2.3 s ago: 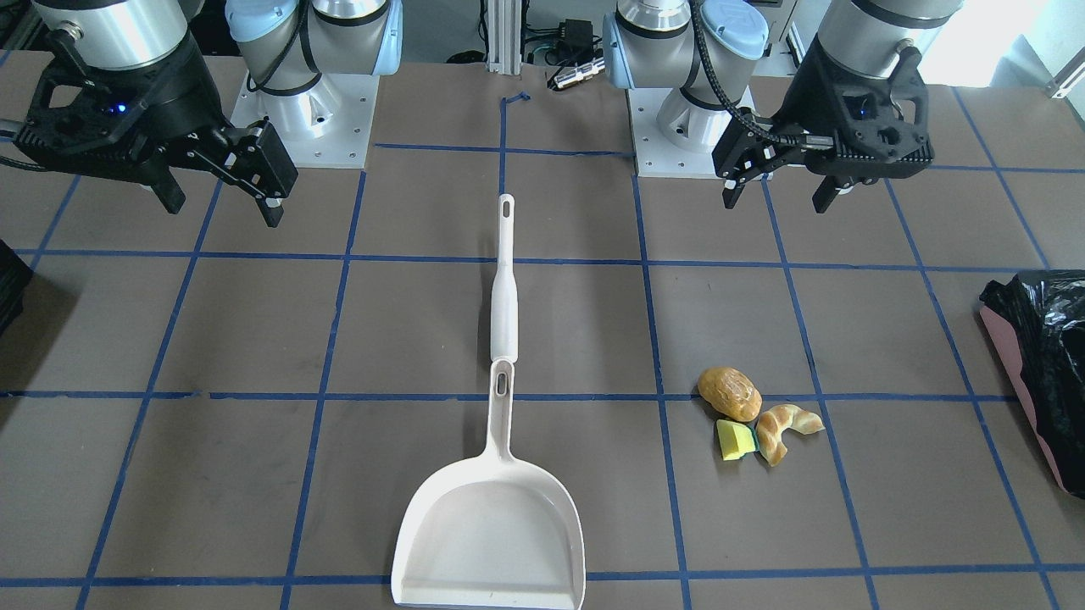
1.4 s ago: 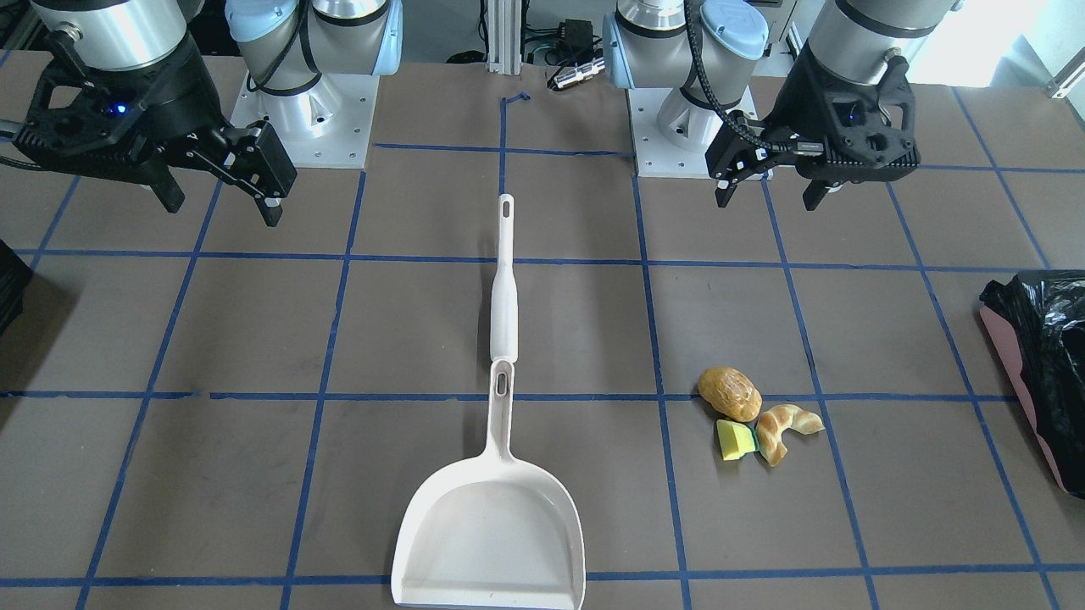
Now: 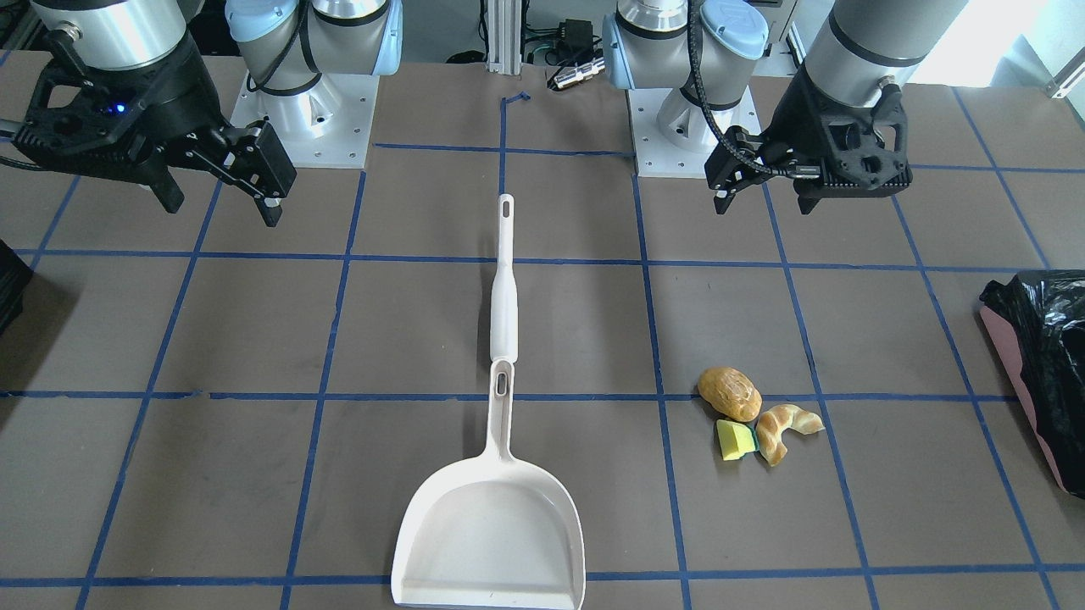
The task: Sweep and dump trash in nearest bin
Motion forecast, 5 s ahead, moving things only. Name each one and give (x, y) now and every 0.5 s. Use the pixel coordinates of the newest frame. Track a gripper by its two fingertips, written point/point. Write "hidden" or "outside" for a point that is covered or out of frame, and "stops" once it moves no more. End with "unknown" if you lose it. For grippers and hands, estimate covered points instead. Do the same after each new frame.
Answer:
robot's left gripper: (796, 209)/(720, 210) (802, 209)/(726, 211) (808, 213)/(731, 216) (809, 261)/(732, 265) (768, 345)/(690, 349) (707, 429)/(627, 432) (622, 434)/(550, 437) (574, 425)/(508, 424) (541, 413)/(481, 408) (532, 405)/(479, 399) (516, 406)/(493, 403)
robot's right gripper: (271, 220)/(179, 206) (270, 219)/(178, 206) (271, 219)/(179, 205) (313, 209)/(226, 199) (432, 179)/(356, 180) (507, 186)/(444, 188) (535, 214)/(480, 212) (541, 221)/(491, 218) (530, 224)/(493, 223) (521, 226)/(494, 225) (513, 225)/(498, 225)

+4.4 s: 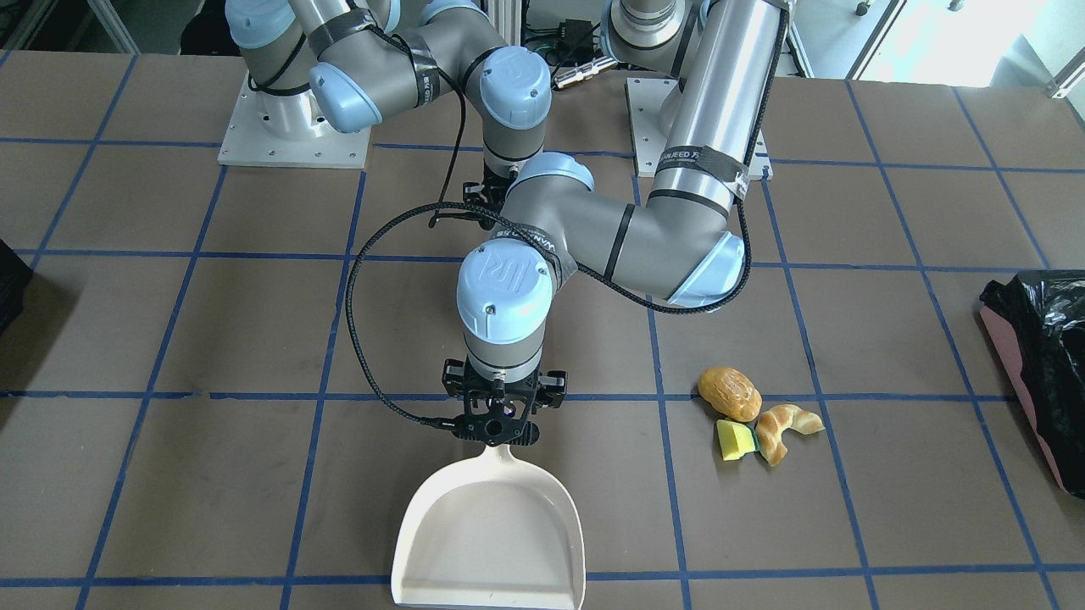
white dustpan: (490, 513) (489, 513) (489, 512) (510, 509) (589, 500) (662, 475) (732, 441) (811, 412) (884, 387) (892, 400) (900, 413)
white hand brush: hidden hidden hidden (474, 279) (461, 272) (492, 289) (549, 320) (589, 329) (628, 338) (654, 343) (681, 348)
robot's left gripper: (533, 406)/(476, 400) (522, 406)/(487, 401) (515, 405)/(493, 402) (542, 405)/(518, 400) (651, 401)/(627, 390) (751, 378)/(729, 362) (840, 364)/(822, 343) (936, 355)/(922, 332) (1013, 375)/(1003, 353) (1038, 407)/(1029, 385) (1034, 411)/(1023, 389)
robot's right gripper: (522, 226)/(495, 225) (514, 226)/(499, 225) (514, 221)/(498, 220) (516, 217)/(502, 211) (516, 218)/(504, 209) (540, 235)/(528, 226) (612, 267)/(600, 257) (669, 279)/(656, 269) (690, 286)/(677, 276) (721, 286)/(707, 276) (740, 286)/(726, 277)

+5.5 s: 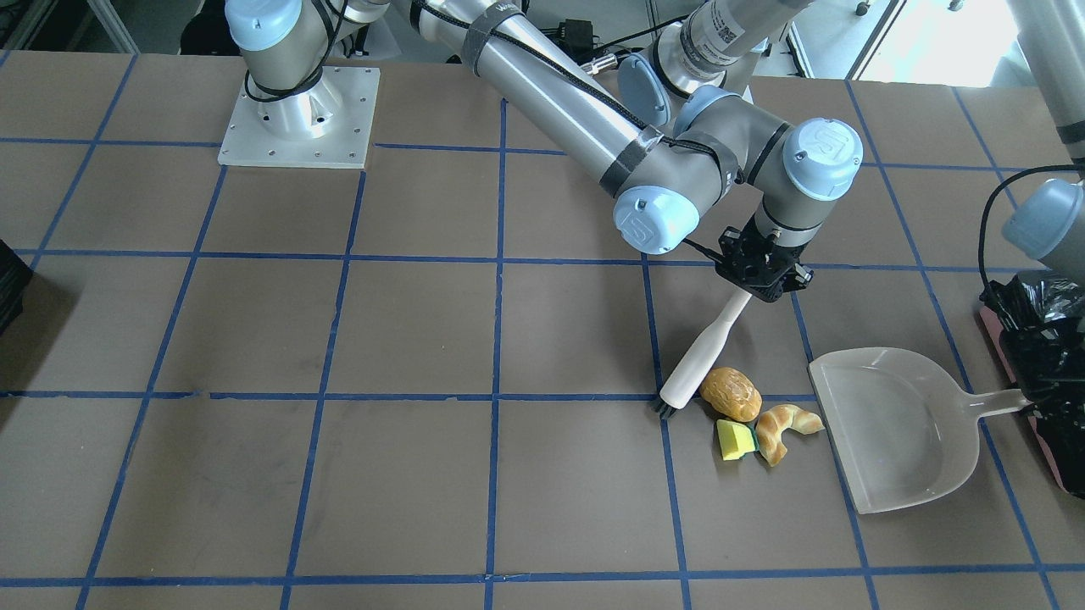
white dustpan: (907, 425) (904, 422) (900, 419) (897, 415) (895, 417) (894, 418) (892, 419) (886, 419) (879, 419) (923, 395) (978, 366)
white hand brush: (705, 352) (730, 361) (755, 369) (780, 378) (829, 384) (852, 369) (848, 359) (777, 371) (707, 382) (638, 360) (570, 331)
brown bread roll: (729, 393) (756, 398) (782, 403) (809, 408) (860, 402) (867, 398) (869, 395) (868, 394) (867, 393) (915, 368) (974, 336)
yellow sponge piece: (734, 441) (756, 446) (777, 452) (798, 457) (846, 454) (857, 452) (860, 451) (857, 451) (853, 451) (908, 424) (976, 391)
small croissant: (785, 430) (802, 442) (820, 454) (837, 466) (876, 477) (882, 480) (882, 481) (879, 481) (875, 481) (929, 458) (996, 428)
robot's left gripper: (1022, 412)/(1012, 391) (1014, 415)/(1006, 394) (1011, 417)/(1004, 396) (1011, 418)/(1004, 397) (1008, 420)/(1001, 399) (1003, 423)/(996, 402) (1003, 424)/(996, 403) (993, 429)/(986, 408) (987, 427)/(979, 405) (1021, 400)/(1011, 379) outside/(1074, 331)
robot's right gripper: (754, 290)/(740, 282) (762, 297)/(747, 290) (769, 301)/(752, 297) (772, 295)/(755, 295) (785, 299)/(770, 304) (795, 289)/(780, 296) (812, 267)/(796, 274) (789, 273)/(772, 278) (705, 285)/(686, 287) (577, 256)/(559, 256) (510, 215)/(493, 214)

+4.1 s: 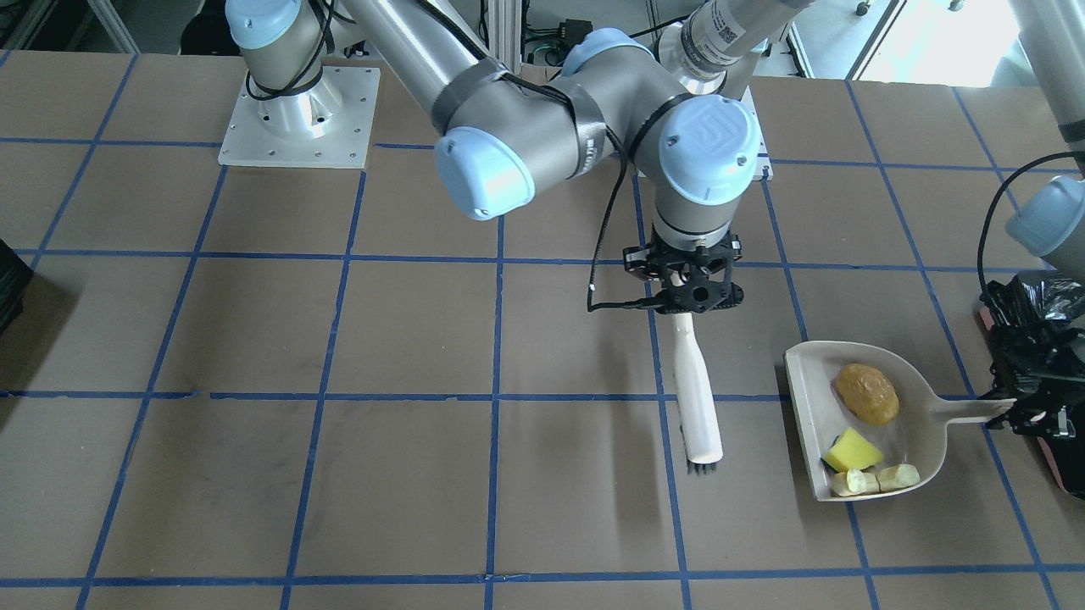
white dustpan: (878, 419) (934, 389) (989, 360) (1044, 331) hidden hidden hidden hidden hidden hidden hidden
white hand brush: (693, 385) (625, 355) (557, 325) (489, 295) (491, 295) (493, 296) (495, 296) stops
brown bread roll: (866, 393) (926, 362) (986, 330) (1046, 298) hidden hidden hidden hidden hidden hidden (1078, 346)
yellow sponge piece: (853, 451) (921, 417) (989, 384) (1058, 351) hidden hidden hidden hidden hidden hidden hidden
small croissant: (875, 481) (942, 452) (1009, 423) (1076, 393) hidden hidden hidden hidden hidden hidden hidden
robot's left gripper: (990, 424)/(982, 403) (1033, 391)/(1023, 370) outside outside outside outside outside outside outside outside outside
robot's right gripper: (682, 281)/(662, 282) (558, 247)/(540, 247) (507, 215)/(490, 215) (503, 215)/(487, 214) (508, 214)/(492, 212) (508, 214)/(493, 213) (511, 222)/(496, 220) (515, 226)/(496, 224) (535, 229)/(485, 226) (556, 231)/(495, 232) (560, 190)/(483, 191)

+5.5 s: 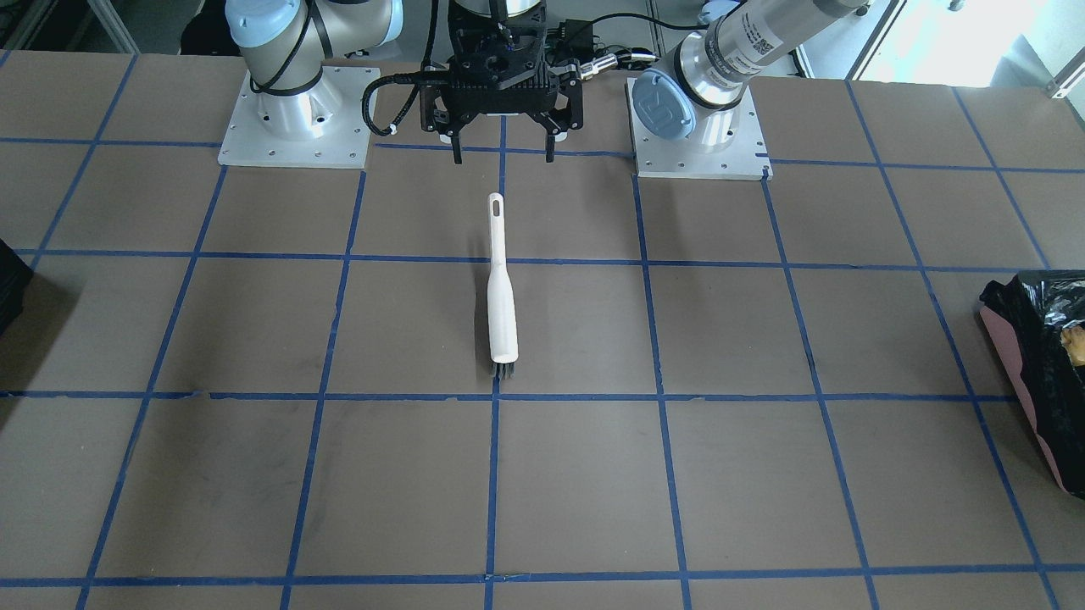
white dustpan: hidden hidden hidden (1038, 395) (1005, 416) (930, 442) (829, 472) (728, 501) (625, 524) (573, 526) (533, 523)
robot's left gripper: outside outside outside outside (1070, 308)/(1046, 297) (976, 337)/(949, 329) (855, 359)/(827, 355) (741, 371)/(714, 368) (655, 403)/(627, 399) (543, 413)/(517, 409) (524, 403)/(500, 397)
robot's right gripper: (546, 158)/(463, 159) (481, 165)/(391, 172) (336, 189)/(237, 181) (303, 174)/(206, 162) (307, 165)/(215, 154) (303, 171)/(209, 160) (304, 180)/(211, 168) stops

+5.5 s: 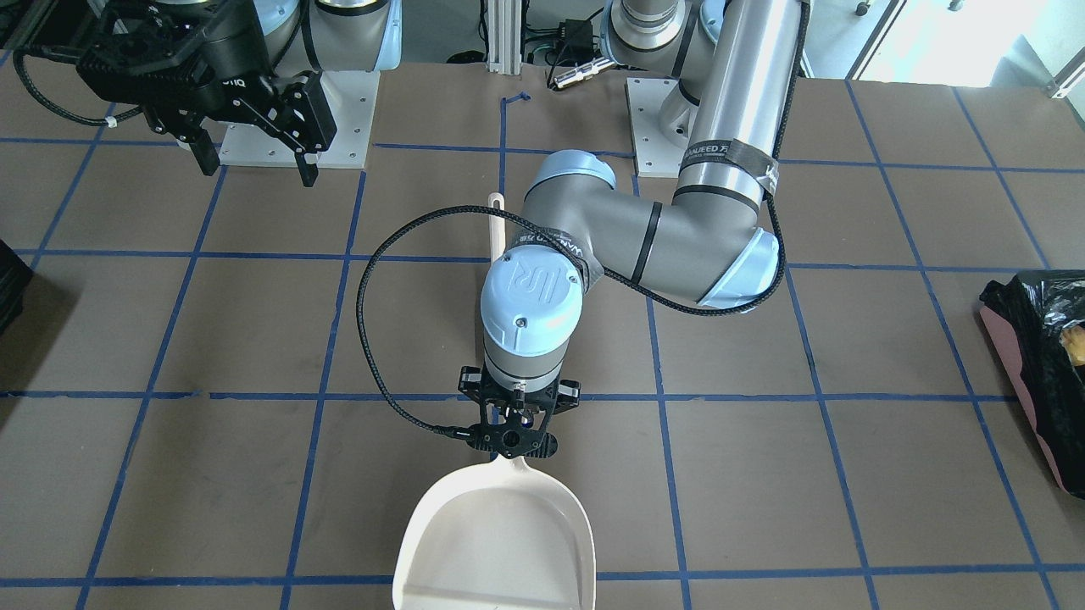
robot's left gripper: (528, 410)/(504, 407) (529, 405)/(506, 403) (528, 399)/(504, 397) (526, 398)/(502, 396) (521, 396)/(498, 394) (513, 392)/(489, 391) (531, 392)/(468, 388) (544, 376)/(474, 372) (589, 351)/(515, 350) (628, 292)/(551, 294) (683, 222)/(602, 223)

